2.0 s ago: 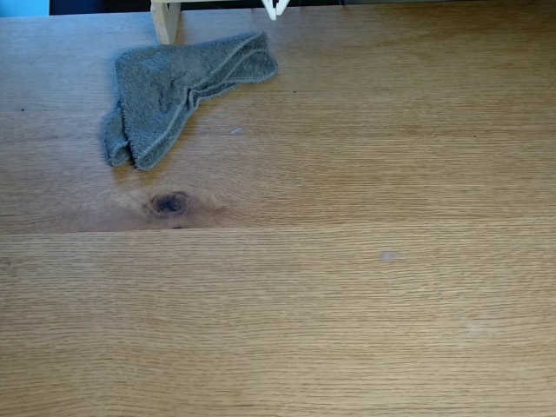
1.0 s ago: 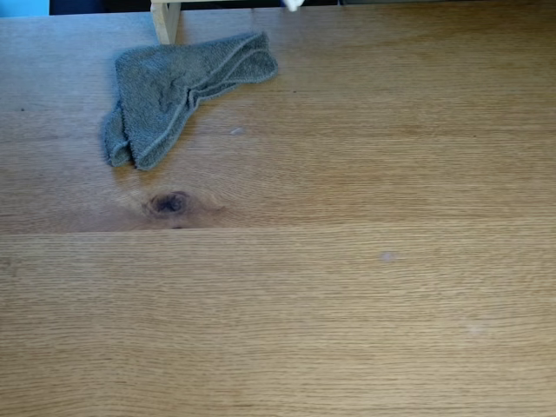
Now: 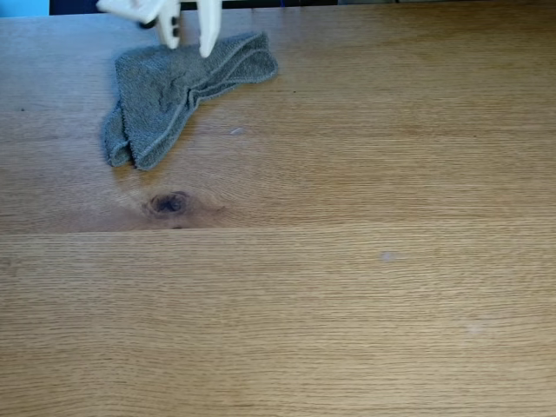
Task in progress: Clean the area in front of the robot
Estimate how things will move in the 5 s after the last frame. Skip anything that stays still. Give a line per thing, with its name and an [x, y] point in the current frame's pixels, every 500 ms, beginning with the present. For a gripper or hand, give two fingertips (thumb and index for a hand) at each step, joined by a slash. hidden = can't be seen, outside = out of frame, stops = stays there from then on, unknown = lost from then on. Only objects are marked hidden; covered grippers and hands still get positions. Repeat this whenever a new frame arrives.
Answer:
grey cloth: [174, 90] [174, 90] [173, 90] [167, 95] [183, 95] [240, 87] [269, 110] [268, 109] [195, 167] [218, 149] [241, 132]
white robot gripper: [172, 48]/[205, 56] [151, 66]/[203, 75] [134, 83]/[194, 94] [137, 86]/[167, 97] [156, 85]/[173, 90] [211, 77]/[228, 80] [242, 109]/[259, 110] [240, 106]/[256, 108] [170, 153]/[188, 158] [191, 140]/[208, 144] [212, 127]/[229, 130]
human hand: outside outside [468, 19]/[459, 33] [491, 20]/[480, 35] [526, 10]/[514, 23] outside outside [553, 67]/[544, 87] outside outside outside

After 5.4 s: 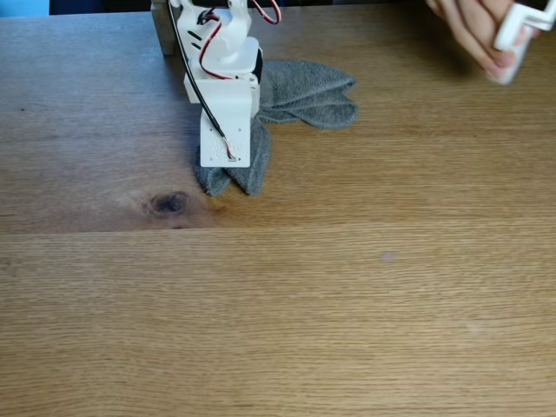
grey cloth: [260, 118] [164, 122] [272, 95] [371, 65] [400, 69] [371, 136] [343, 203] [341, 252] [445, 226] [429, 235] [278, 235]
white robot gripper: [229, 116]/[246, 118] [142, 115]/[158, 122] [237, 92]/[255, 92] [316, 51]/[339, 44] [334, 50]/[358, 41] [314, 125]/[336, 118] [294, 200]/[315, 195] [299, 256]/[318, 252] [408, 234]/[424, 226] [390, 248]/[407, 239] [237, 232]/[257, 232]
human hand: [526, 32]/[509, 63] [497, 6]/[492, 22] outside outside outside outside outside outside outside outside outside

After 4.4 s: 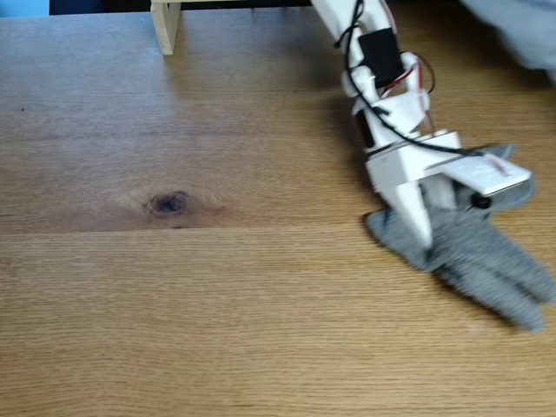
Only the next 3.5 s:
grey cloth: [467, 232] [278, 245] [276, 194] [124, 104] [129, 88] [133, 99] [134, 103] [134, 103]
white robot gripper: [427, 248]/[444, 238] [238, 244]/[257, 244] [233, 183]/[256, 182] [96, 84]/[114, 89] [103, 70]/[119, 76] [148, 76]/[185, 82] [225, 55]/[247, 55] [268, 31]/[274, 26]

